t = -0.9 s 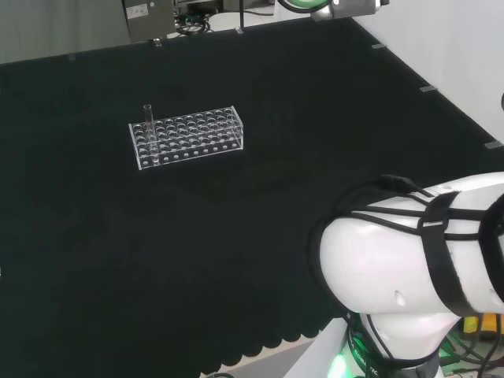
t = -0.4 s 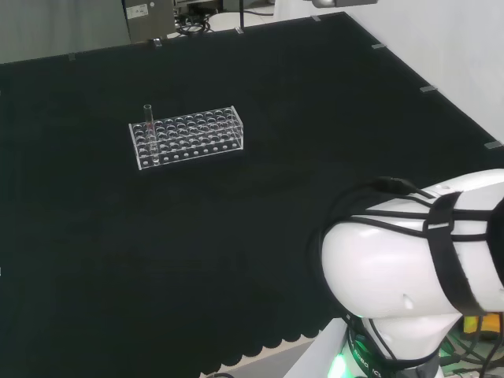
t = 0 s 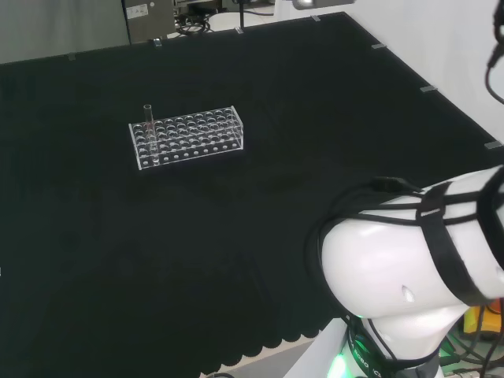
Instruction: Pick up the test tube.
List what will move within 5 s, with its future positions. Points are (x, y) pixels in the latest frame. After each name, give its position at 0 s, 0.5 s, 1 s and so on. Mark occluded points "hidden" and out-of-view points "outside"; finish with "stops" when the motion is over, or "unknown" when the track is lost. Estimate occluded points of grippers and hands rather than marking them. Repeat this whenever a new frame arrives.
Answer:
robot's hand: outside outside outside (179, 15) (169, 48) (165, 76) (161, 96) (155, 109) (151, 117) (152, 119) (141, 117)

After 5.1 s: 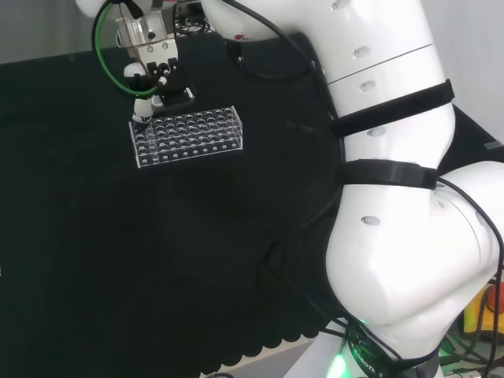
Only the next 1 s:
clear glass test tube: (150, 133) (150, 130) (150, 120)
robot's hand: (141, 117) (139, 114) (141, 104)

